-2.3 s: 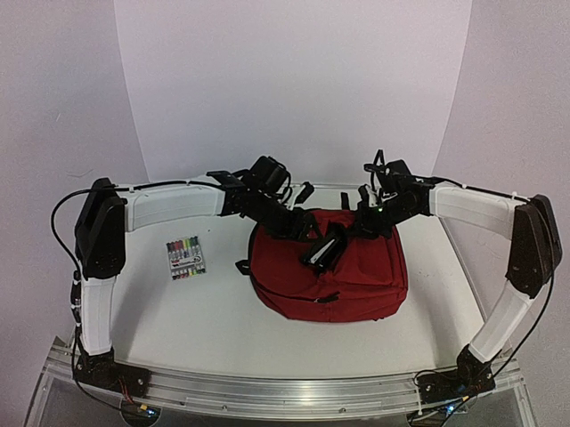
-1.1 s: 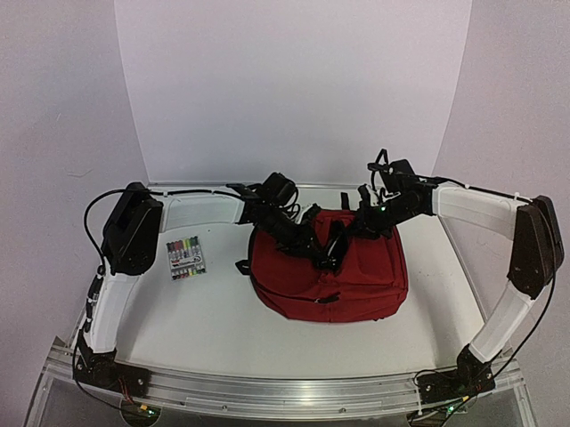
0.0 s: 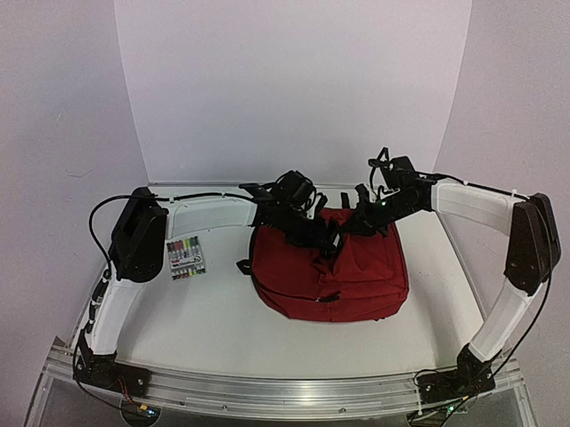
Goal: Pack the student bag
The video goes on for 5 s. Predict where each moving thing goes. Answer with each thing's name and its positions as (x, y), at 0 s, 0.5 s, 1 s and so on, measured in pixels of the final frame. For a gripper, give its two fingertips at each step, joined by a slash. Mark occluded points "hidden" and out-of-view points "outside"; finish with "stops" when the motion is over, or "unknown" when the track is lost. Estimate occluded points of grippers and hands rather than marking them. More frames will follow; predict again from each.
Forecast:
red backpack: (329, 264) (331, 265) (332, 267) (332, 268) (332, 268) (334, 268) (318, 265) (306, 263) stops
robot's left gripper: (324, 246)/(331, 246) (327, 244)/(334, 244) (325, 235)/(329, 235) (317, 249)/(331, 249) (319, 256)/(331, 255) (333, 253)/(342, 251) (351, 247)/(353, 246) (341, 248)/(348, 247) (315, 239)/(325, 237) (335, 246)/(339, 245) (309, 244)/(325, 244)
robot's right gripper: (341, 231)/(341, 231) (346, 232)/(346, 232) (343, 231)/(343, 231) (341, 231)/(347, 236) (377, 210)/(400, 224) (382, 257)/(403, 271) (374, 259)/(389, 274) (359, 250)/(372, 268) (362, 253)/(377, 270) (357, 254)/(372, 272) (357, 255)/(375, 269)

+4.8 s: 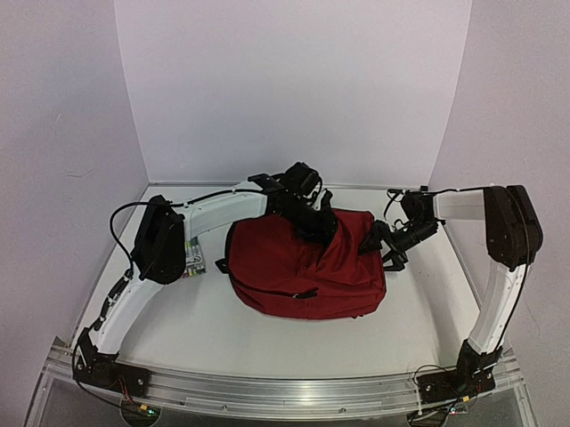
robot's left gripper: (328, 241)/(341, 239) (285, 249)/(302, 251) (275, 239)/(296, 241) (290, 232)/(320, 234) (285, 226)/(319, 228) (266, 229)/(300, 233) (249, 224)/(273, 224) (203, 207)/(236, 195) (157, 265)/(188, 249) (163, 280)/(191, 266) (169, 270)/(198, 256)
robot's right gripper: (357, 253)/(373, 269) (357, 255)/(375, 269) (357, 255)/(375, 269) (357, 254)/(376, 269) (357, 254)/(376, 269) (357, 254)/(376, 269) (356, 253)/(375, 267) (361, 213)/(380, 222) (373, 169)/(394, 171) (371, 167)/(390, 172) (371, 167)/(389, 173)

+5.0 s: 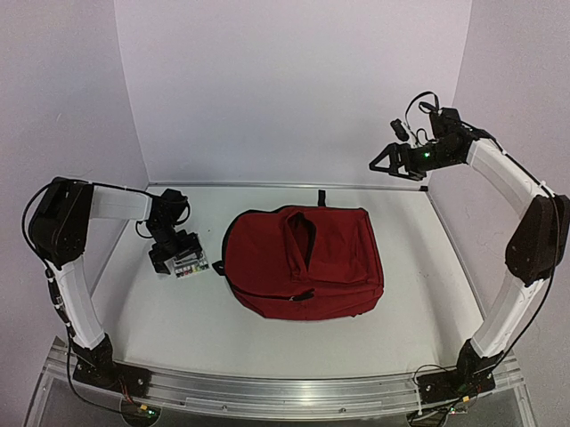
pack of colored markers: (188, 255) (189, 255) (191, 252) (195, 249) (210, 240) (251, 217) (291, 194) (312, 185) (312, 192) (312, 199) (294, 204)
robot's left gripper: (169, 272)/(197, 257) (170, 253)/(198, 239) (176, 254)/(200, 244) (189, 248)/(189, 248) (177, 220)/(177, 220) (236, 171)/(236, 171) (285, 174)/(285, 174) (281, 182)/(299, 175) (285, 182)/(294, 171) (290, 186)/(290, 186) (271, 195)/(272, 194)
robot's right gripper: (371, 167)/(389, 172) (370, 167)/(388, 173) (370, 167)/(388, 174) (370, 167)/(387, 174) (366, 168)/(382, 176) (340, 173)/(352, 182) (316, 178)/(324, 188) (317, 184)/(318, 185) (316, 189)/(317, 190) (314, 187)/(316, 193) (315, 191)/(331, 199)

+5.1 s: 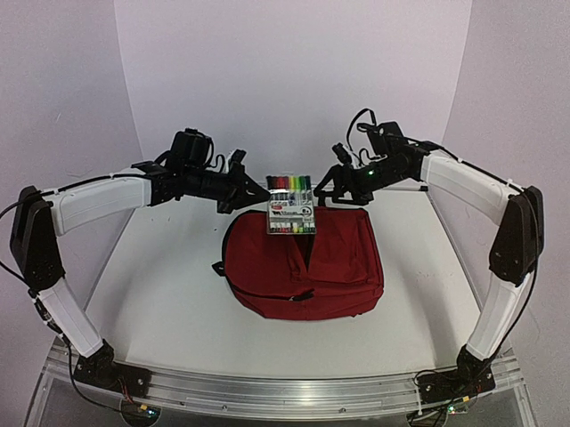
pack of colored markers: (290, 205) (276, 231) (279, 243) (295, 238) (296, 234) (305, 241) (312, 243) (317, 248) (322, 250) (323, 248) (327, 245)
robot's left gripper: (269, 197)/(269, 196) (256, 220)/(256, 220) (260, 231)/(261, 231) (277, 226)/(278, 225) (278, 222)/(279, 222) (286, 234)/(287, 234) (295, 234)/(295, 233) (293, 245)/(293, 245) (307, 236)/(307, 236) (306, 234)/(306, 234) (308, 239)/(311, 235)
robot's right gripper: (315, 194)/(332, 201) (305, 220)/(325, 217) (316, 228)/(317, 228) (311, 225)/(313, 225) (312, 236)/(313, 236) (307, 231)/(318, 230) (355, 231)/(375, 238) (351, 243)/(369, 249) (347, 243)/(361, 253) (348, 247)/(361, 258) (348, 243)/(362, 258)

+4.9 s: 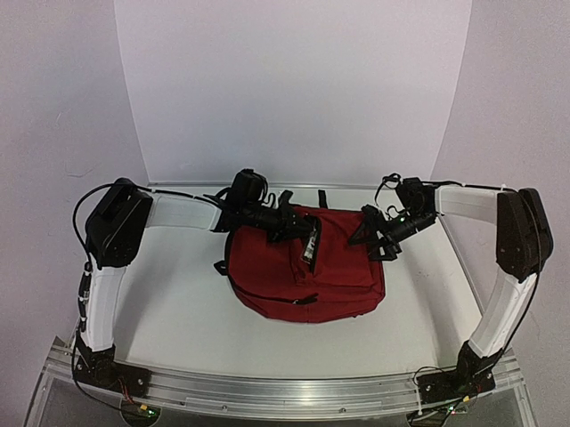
robot's left gripper: (311, 233)/(313, 231) (303, 259)/(311, 253) (310, 257)/(312, 255) (318, 244)/(319, 242) (314, 254)/(323, 243) (276, 231)/(294, 222) (275, 226)/(284, 222) (318, 263)/(322, 262) (290, 233)/(308, 228) (284, 225)/(306, 222) (287, 235)/(290, 234)
robot's right gripper: (348, 243)/(362, 258) (351, 249)/(366, 261) (352, 250)/(366, 262) (352, 250)/(365, 262) (352, 248)/(365, 261) (356, 236)/(372, 243) (328, 219)/(336, 220) (325, 241)/(333, 243) (317, 252)/(325, 254) (317, 247)/(323, 248) (317, 248)/(321, 249)

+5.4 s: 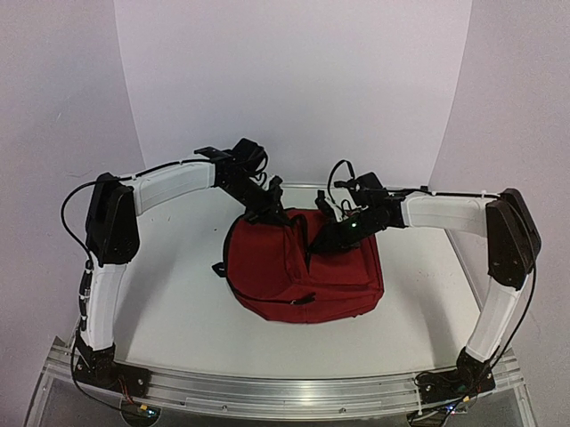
robot's left gripper: (288, 224)/(288, 224) (287, 222)/(289, 221) (287, 223)/(288, 222) (287, 221)/(287, 221) (286, 221)/(288, 220) (273, 186)/(290, 176) (276, 215)/(297, 212) (280, 222)/(280, 222) (260, 204)/(265, 201) (295, 206)/(306, 198) (295, 225)/(311, 217)
robot's right gripper: (310, 250)/(315, 250) (298, 222)/(306, 222) (294, 232)/(302, 234) (290, 226)/(301, 230) (298, 224)/(298, 224) (303, 224)/(303, 224) (304, 230)/(304, 230) (305, 233)/(305, 233) (310, 245)/(310, 245) (305, 236)/(305, 236) (305, 244)/(305, 244)

